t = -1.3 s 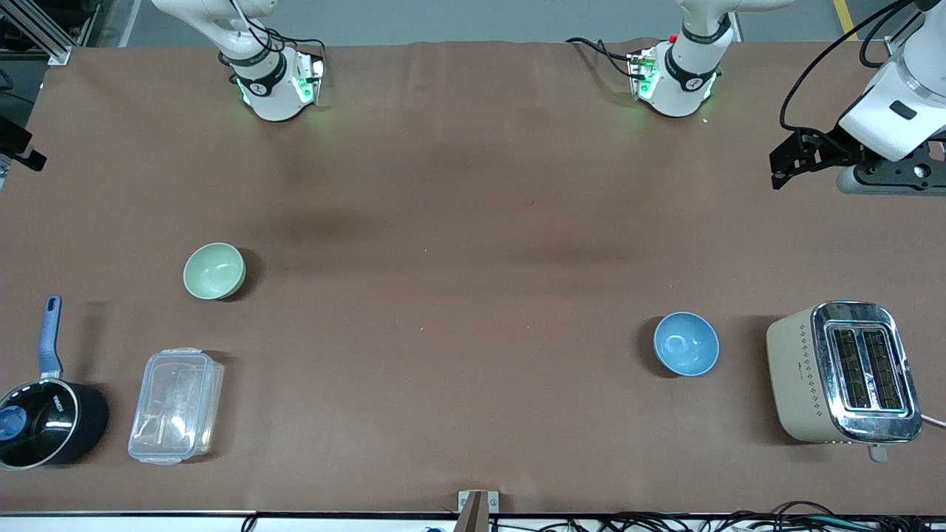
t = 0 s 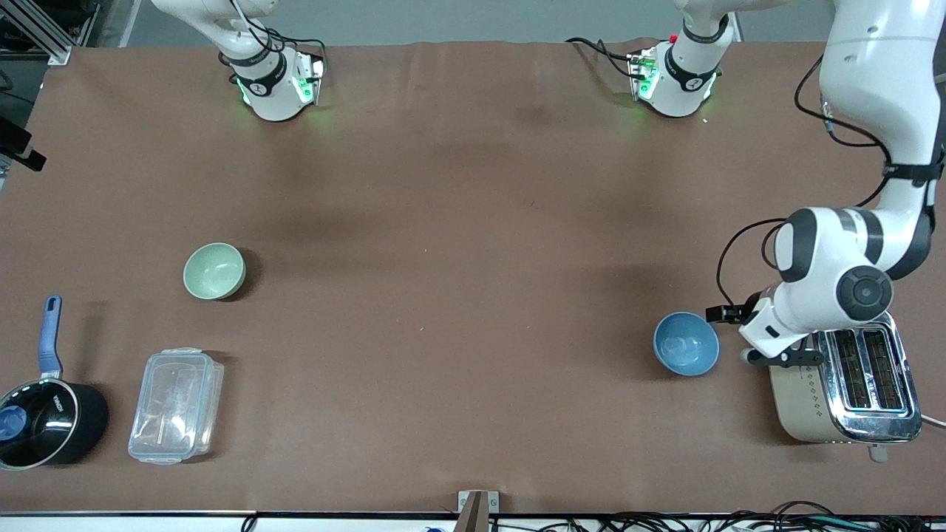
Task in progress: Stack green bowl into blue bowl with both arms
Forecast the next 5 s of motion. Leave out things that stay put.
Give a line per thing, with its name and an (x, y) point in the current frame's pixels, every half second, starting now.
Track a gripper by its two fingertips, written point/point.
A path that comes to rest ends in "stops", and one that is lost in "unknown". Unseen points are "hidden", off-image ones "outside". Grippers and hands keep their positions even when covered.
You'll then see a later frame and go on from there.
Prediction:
green bowl: (214, 272) (214, 272) (214, 272) (214, 272) (215, 272) (221, 273) (237, 270) (310, 263) (431, 264) (473, 263) (479, 267)
blue bowl: (686, 344) (686, 343) (685, 339) (640, 334) (570, 316) (513, 294) (472, 278) stops
robot's left gripper: (711, 319)/(754, 319) (706, 330)/(733, 330) (706, 336)/(715, 336) (687, 347)/(689, 347) (589, 313)/(591, 313) (501, 279)/(502, 279) (494, 288)/(510, 288) (546, 309)/(594, 306) (672, 298)/(731, 294) (763, 228)/(832, 231) (801, 180)/(870, 185)
robot's right gripper: outside/(42, 166) (13, 166)/(73, 170) (130, 232)/(174, 236) (152, 259)/(191, 262) (170, 270)/(203, 273) (193, 272)/(196, 272) (201, 268)/(203, 268) (275, 258)/(278, 259) (403, 257)/(405, 258) (445, 254)/(447, 255) (449, 259)/(451, 260)

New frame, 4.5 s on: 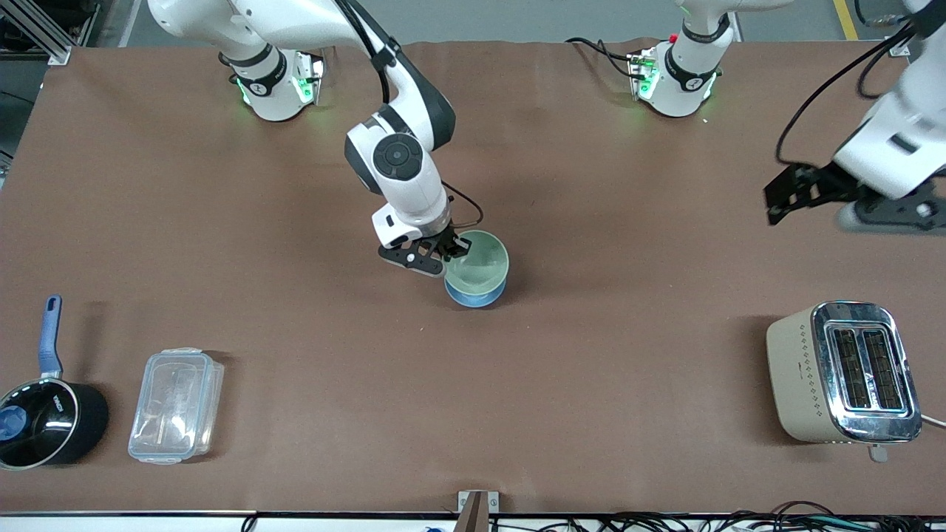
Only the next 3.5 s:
robot's left gripper: (769, 223)/(838, 226) (799, 180)/(868, 185) (780, 180)/(846, 187) (779, 183)/(843, 190) (774, 186)/(839, 194) (772, 188)/(836, 197) (759, 185)/(824, 195) (763, 186)/(828, 195)
robot's right gripper: (445, 255)/(448, 256) (450, 260)/(451, 260) (452, 262)/(454, 263) (440, 264)/(462, 271) (334, 274)/(377, 291) (179, 237)/(229, 255) (1, 175)/(61, 190) outside/(42, 172)

